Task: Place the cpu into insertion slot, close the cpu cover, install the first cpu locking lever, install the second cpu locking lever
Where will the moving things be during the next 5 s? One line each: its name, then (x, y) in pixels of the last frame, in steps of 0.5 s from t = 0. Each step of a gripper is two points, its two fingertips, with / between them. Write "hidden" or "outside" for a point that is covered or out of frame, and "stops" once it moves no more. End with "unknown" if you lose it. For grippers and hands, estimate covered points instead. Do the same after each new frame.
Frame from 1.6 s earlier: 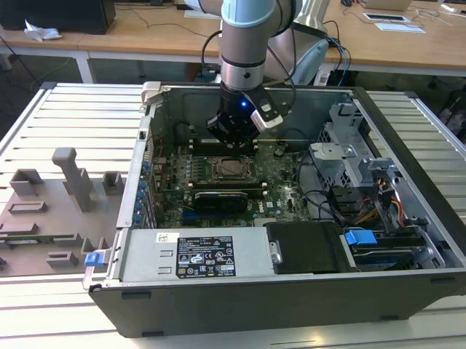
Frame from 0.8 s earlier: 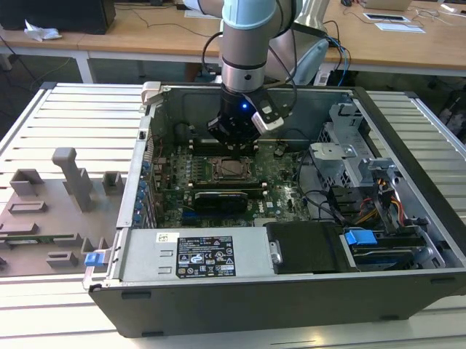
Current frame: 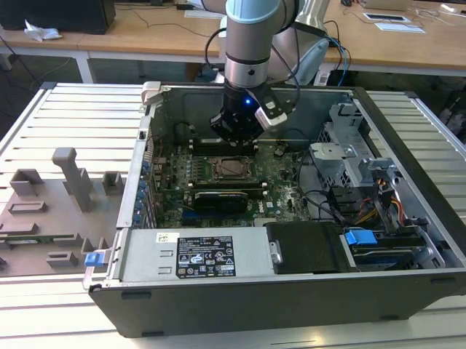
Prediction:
gripper: (239, 154)/(238, 154) (239, 157)/(239, 157) (239, 160)/(239, 160) (240, 162)/(239, 162) (240, 165)/(240, 165) (240, 163)/(240, 163) (241, 159)/(241, 159) (241, 156)/(241, 156) (242, 153)/(241, 153) (242, 150)/(242, 150) (242, 146)/(242, 146)

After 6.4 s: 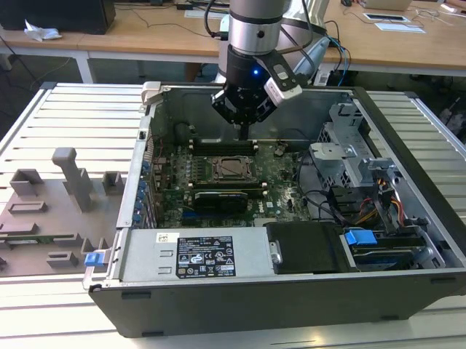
gripper: (243, 139)/(243, 140) (242, 140)/(242, 140) (242, 140)/(241, 140) (240, 142)/(240, 142) (240, 146)/(240, 146) (240, 152)/(240, 152) (241, 159)/(241, 159) (242, 164)/(242, 164) (242, 169)/(241, 169) stops

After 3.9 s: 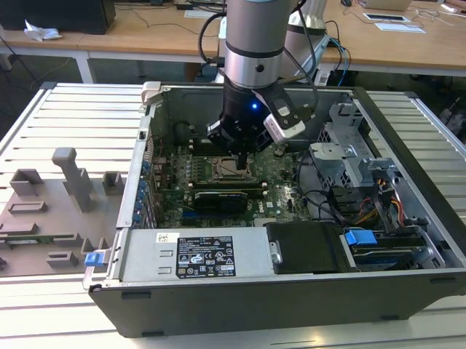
metal cpu locking lever: (230, 171) (230, 171) (230, 171) (230, 171) (229, 174) (229, 177) (228, 178) stops
gripper: (242, 168)/(241, 168) (241, 170)/(241, 170) (240, 168)/(240, 168) (238, 172)/(238, 172) (233, 173)/(233, 173) (226, 178)/(226, 178) (220, 181)/(220, 181) (213, 182)/(213, 182) (212, 181)/(211, 181) (211, 181)/(211, 181) (214, 176)/(214, 176)

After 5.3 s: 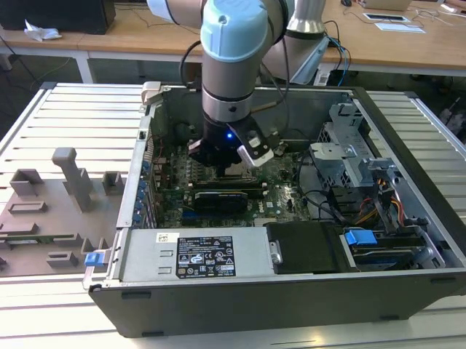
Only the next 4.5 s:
gripper: (223, 175)/(222, 175) (231, 172)/(231, 172) (232, 170)/(232, 170) (232, 167)/(232, 167) (233, 164)/(233, 164) (233, 159)/(233, 159) (234, 154)/(233, 154) (234, 147)/(234, 147) (235, 140)/(235, 140) (236, 135)/(235, 135)

